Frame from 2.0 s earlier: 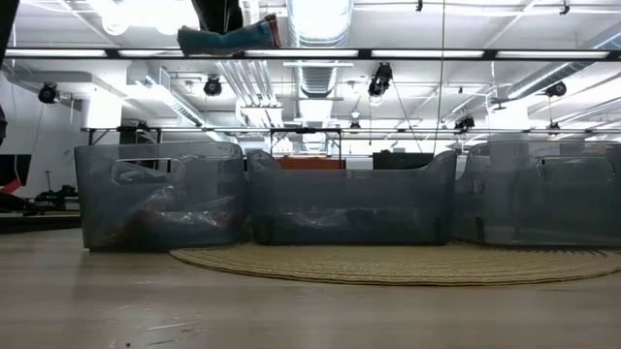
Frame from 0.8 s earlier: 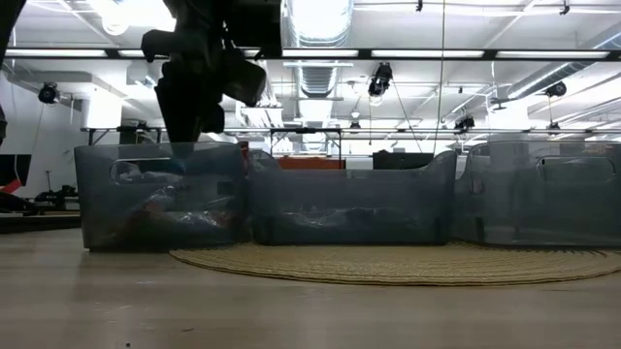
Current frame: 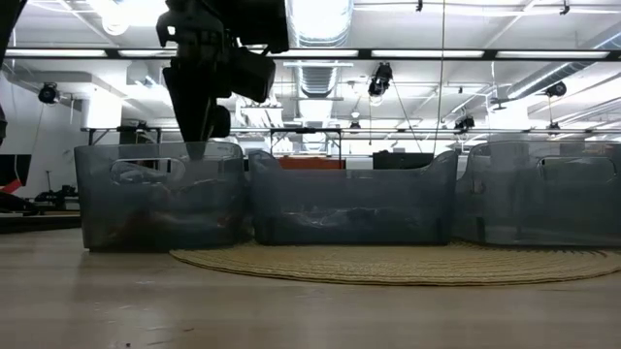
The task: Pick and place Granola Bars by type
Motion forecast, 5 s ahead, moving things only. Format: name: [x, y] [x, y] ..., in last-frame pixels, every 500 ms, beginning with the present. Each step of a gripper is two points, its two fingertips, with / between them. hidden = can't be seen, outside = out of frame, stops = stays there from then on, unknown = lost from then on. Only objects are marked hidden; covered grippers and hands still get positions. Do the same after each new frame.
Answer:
robot's left gripper: [193, 151]/[192, 142] [212, 115]/[211, 105] [258, 26]/[258, 26] [259, 22]/[259, 22] [256, 57]/[256, 57] [254, 100]/[254, 100] [248, 111]/[248, 111] [244, 113]/[244, 113] [239, 114]/[239, 114] [236, 114]/[236, 114] [233, 113]/[233, 113]

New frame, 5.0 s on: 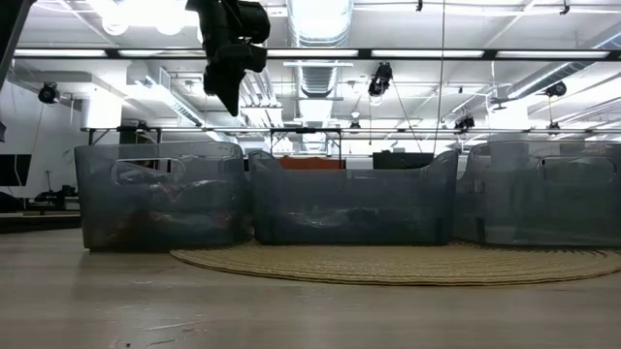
robot's left gripper: [233, 113]/[233, 113] [230, 113]/[230, 113] [230, 113]/[230, 113] [230, 113]/[230, 113] [235, 106]/[235, 106] [248, 51]/[248, 51] [216, 28]/[216, 28] [211, 16]/[211, 16] stops
robot's right gripper: outside outside [440, 20]/[440, 20] [455, 92]/[463, 94] [447, 138]/[468, 141] [460, 161]/[481, 162] [456, 175]/[479, 178] [454, 207]/[478, 207] [460, 228]/[482, 226] [469, 227]/[473, 227] [457, 192]/[459, 192]

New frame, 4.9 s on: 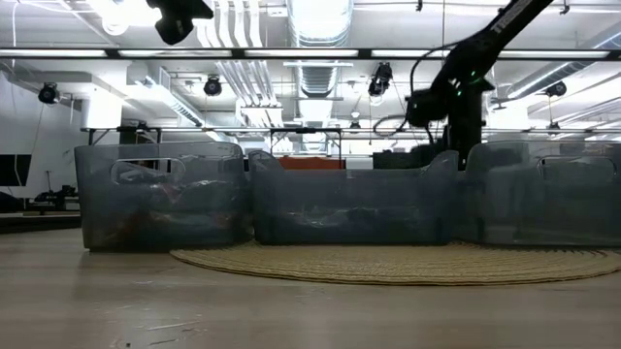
gold granola bar: hidden [456, 128] [466, 104] [467, 67] [459, 33] hidden [479, 47] [481, 63] [489, 97] [493, 135] [495, 154]
robot's right gripper: [461, 204]/[463, 204] [450, 135]/[452, 136] [468, 104]/[470, 105] [457, 81]/[458, 82] [451, 14]/[451, 16] outside [478, 44]/[478, 46] [470, 78]/[469, 79] [484, 106]/[483, 108] [486, 151]/[486, 152] [485, 162]/[484, 163]

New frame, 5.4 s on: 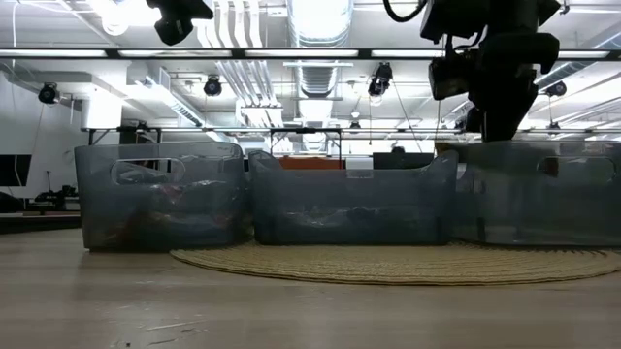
gold granola bar: [497, 160] [505, 214] [506, 221] stops
robot's left gripper: [211, 17]/[211, 17] [211, 17]/[211, 17] [211, 17]/[211, 17] [212, 29]/[212, 29] [221, 27]/[221, 24] [222, 13]/[222, 8] [225, 15]/[225, 10] [237, 30]/[238, 23] [232, 80]/[234, 72] [246, 135]/[247, 133] [246, 177]/[247, 176]
robot's right gripper: [490, 164]/[489, 166] [498, 166]/[495, 172] [496, 167]/[495, 171] [462, 132]/[462, 132] [391, 16]/[391, 16] outside outside outside outside [496, 12]/[496, 12] [499, 11]/[499, 11]

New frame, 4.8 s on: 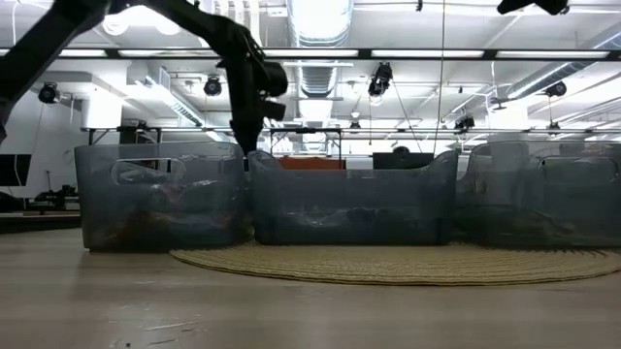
blue and orange granola bar: hidden hidden hidden hidden hidden hidden hidden hidden [279, 129] [285, 54] [277, 1]
robot's left gripper: [250, 161]/[251, 160] [249, 193]/[250, 193] [251, 209]/[252, 210] [244, 221]/[245, 222] [240, 224]/[241, 225] [239, 225]/[240, 225] [236, 218]/[236, 218] [258, 186]/[259, 186] [288, 128]/[289, 126] [295, 53]/[296, 51] outside

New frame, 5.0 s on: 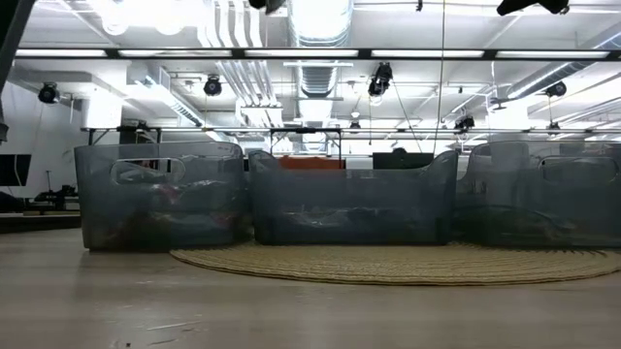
blue and orange granola bar: [277, 1] hidden hidden [384, 4] [417, 18] [453, 46] [480, 94] [484, 122] [487, 137] [499, 144] [504, 160]
robot's left gripper: outside outside outside outside outside [461, 29]/[462, 25] [492, 79]/[493, 75] [497, 100]/[498, 95] [491, 113]/[497, 91] [491, 112]/[497, 89] [487, 119]/[496, 83]

